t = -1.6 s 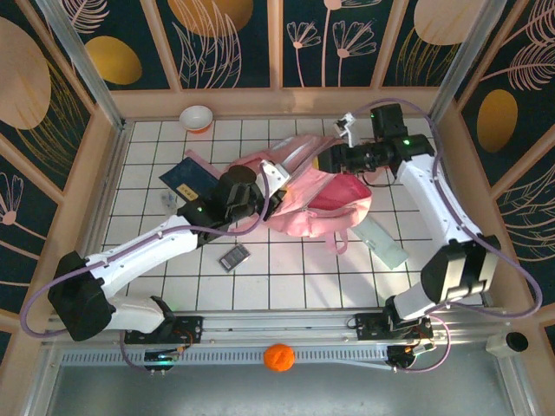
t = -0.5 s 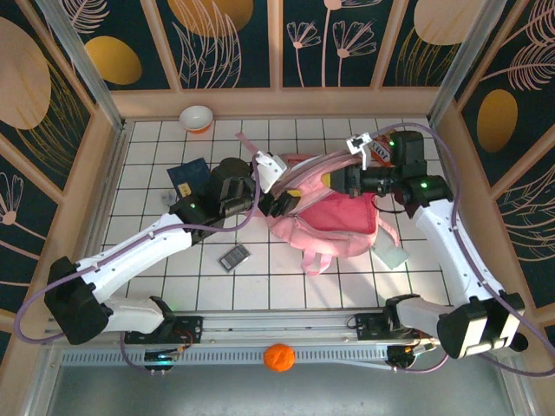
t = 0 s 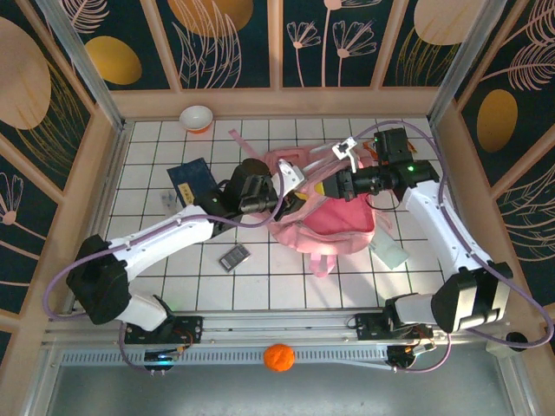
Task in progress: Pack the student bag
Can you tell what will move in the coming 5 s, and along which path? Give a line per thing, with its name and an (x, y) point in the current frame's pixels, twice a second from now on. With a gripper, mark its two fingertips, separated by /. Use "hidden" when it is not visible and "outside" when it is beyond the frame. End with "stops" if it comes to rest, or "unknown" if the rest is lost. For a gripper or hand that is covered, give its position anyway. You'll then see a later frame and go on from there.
pink backpack: (317, 201) (293, 192) (274, 185) (276, 184) (278, 183) (279, 179) (278, 176) (276, 172) (275, 180) (271, 187) (269, 189)
dark blue book: (195, 185) (187, 186) (180, 187) (180, 187) (180, 187) (180, 187) (180, 187) (180, 187) stops
robot's left gripper: (298, 187)/(304, 196) (271, 187)/(272, 187) (276, 177)/(276, 177) (281, 172)/(282, 172) (282, 171)/(282, 171) (280, 166)/(280, 166) (275, 162)/(276, 162) (271, 152)/(272, 152) (275, 170)/(275, 170) (282, 162)/(311, 177) (290, 174)/(291, 174)
robot's right gripper: (315, 188)/(315, 188) (322, 174)/(333, 174) (310, 196)/(322, 190) (289, 206)/(301, 205) (289, 206)/(299, 208) (296, 201)/(296, 201) (286, 205)/(286, 205) (312, 183)/(333, 200) (326, 188)/(332, 196) (316, 193)/(317, 194) (312, 194)/(313, 195)

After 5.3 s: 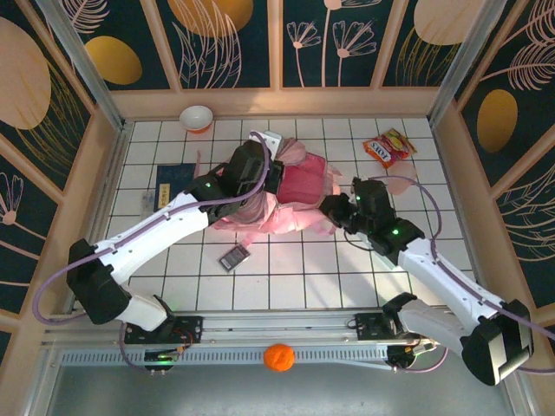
pink backpack: (272, 188) (271, 186) (274, 186) (286, 194) (283, 196) (271, 193) (272, 193) (273, 193) (272, 193) (273, 192) (290, 192)
robot's left gripper: (274, 161)/(275, 161) (249, 133)/(249, 133) (256, 116)/(257, 116) (306, 142)/(306, 143) (292, 162)/(301, 185) (179, 143)/(205, 148) (156, 179)/(172, 172) (164, 192)/(169, 189) (165, 189)/(167, 187) (166, 189)/(172, 184) (154, 170)/(166, 162)
robot's right gripper: (321, 205)/(322, 206) (342, 218)/(344, 219) (343, 204)/(353, 211) (344, 196)/(355, 204) (341, 191)/(353, 199) (257, 185)/(271, 188) (193, 188)/(207, 192) (189, 194)/(201, 200) (185, 196)/(193, 201) (187, 194)/(198, 201) (205, 193)/(216, 200)

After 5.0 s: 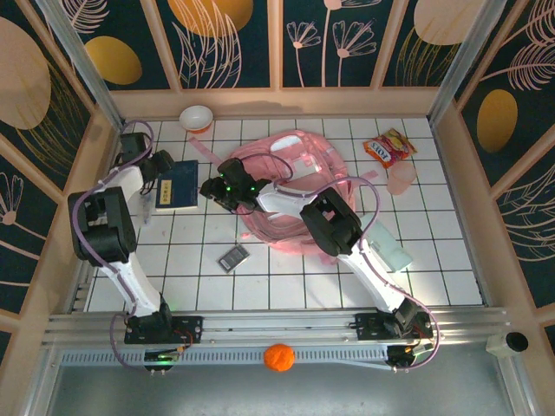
dark blue book: (177, 185) (178, 185) (185, 192) (182, 195) (186, 201) (190, 204) (195, 200) (201, 194) (213, 190) (245, 192) (264, 200)
robot's left gripper: (154, 170)/(166, 162) (161, 178)/(167, 175) (166, 190)/(170, 187) (167, 190)/(171, 187) (176, 198)/(183, 192) (166, 201)/(178, 194) (173, 209)/(177, 207) (177, 210)/(181, 207) (165, 165)/(181, 161) (211, 144)/(225, 169) (248, 186)/(250, 207)
robot's right gripper: (205, 193)/(216, 200) (199, 191)/(211, 198) (197, 192)/(209, 199) (196, 193)/(202, 198) (201, 199)/(211, 206) (210, 207)/(222, 213) (205, 209)/(217, 215) (200, 208)/(203, 210) (218, 197)/(220, 197) (269, 205)/(271, 203) (287, 205)/(287, 202)

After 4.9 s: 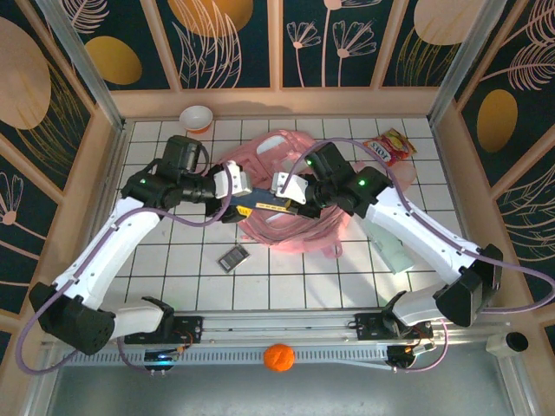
dark blue book: (259, 200) (281, 197) (291, 176) (300, 178) (298, 190) (300, 191) (301, 172) (306, 153) (330, 164) (402, 176) (395, 187)
robot's left gripper: (246, 181)/(249, 209) (263, 193)/(264, 196) (269, 176)/(270, 179) (276, 176)/(277, 190) (272, 164)/(278, 195) (286, 198)/(287, 201) (277, 164)/(278, 166) (278, 147)/(279, 146) (283, 153)/(286, 149) (295, 184)/(314, 202) (295, 196)/(306, 209)
robot's right gripper: (287, 204)/(288, 201) (320, 194)/(333, 172) (316, 200)/(325, 179) (314, 191)/(315, 190) (314, 198)/(315, 196) (316, 207)/(322, 193) (345, 196)/(358, 188) (334, 182)/(337, 188) (332, 177)/(332, 177) (409, 191)/(410, 193) (403, 197)/(403, 199)

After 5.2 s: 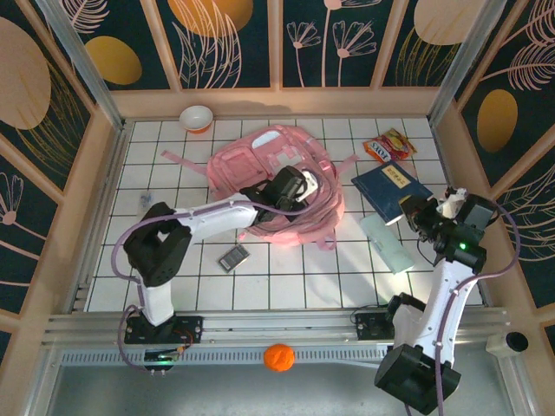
pink backpack: (277, 185) (287, 186) (291, 188) (291, 189) (287, 189) (275, 191) (275, 189) (276, 187) (274, 170) stops
dark blue book: (392, 192) (349, 202) (309, 193) (292, 183) (292, 183) hidden hidden hidden hidden hidden hidden
robot's left gripper: (299, 197)/(299, 197) (288, 151)/(288, 151) (294, 152)/(294, 152) (295, 152)/(295, 152) (288, 153)/(288, 153) (281, 178)/(299, 192) (221, 167)/(242, 168) (219, 175)/(239, 175) (226, 191)/(242, 199) (235, 199)/(249, 209) (249, 207)/(252, 209)
robot's right gripper: (400, 201)/(401, 203) (361, 209)/(361, 211) (319, 201)/(319, 202) (304, 183)/(308, 192) (323, 188)/(334, 202) (327, 189)/(345, 188) (288, 243)/(296, 220) (295, 234)/(295, 234) (301, 182)/(301, 182) stops

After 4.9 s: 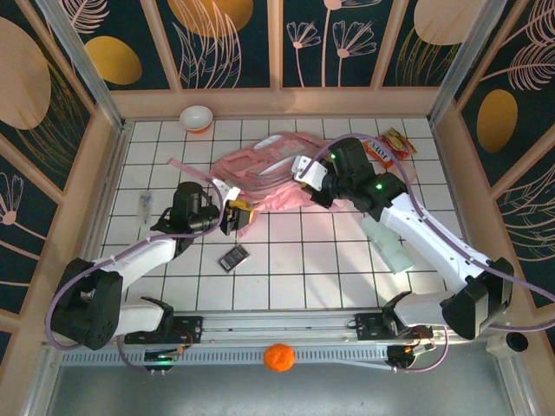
pink backpack: (277, 172) (274, 169) (261, 170) (265, 174) (263, 179) (265, 182) (265, 182) (265, 182) (265, 180) (267, 174) (275, 170)
robot's left gripper: (247, 206)/(253, 211) (250, 203)/(250, 203) (261, 195)/(261, 195) (257, 201)/(257, 201) (251, 224)/(251, 224) (261, 235)/(261, 235) (279, 232)/(292, 237) (253, 196)/(268, 220) (254, 212)/(258, 228) (265, 204)/(265, 204) (276, 195)/(276, 195)
robot's right gripper: (302, 183)/(303, 182) (300, 179)/(300, 178) (277, 188)/(282, 182) (306, 198)/(321, 201) (313, 222)/(322, 233) (305, 221)/(308, 226) (305, 219)/(308, 222) (316, 205)/(326, 209) (310, 212)/(320, 215) (294, 223)/(305, 223) (281, 216)/(291, 217)

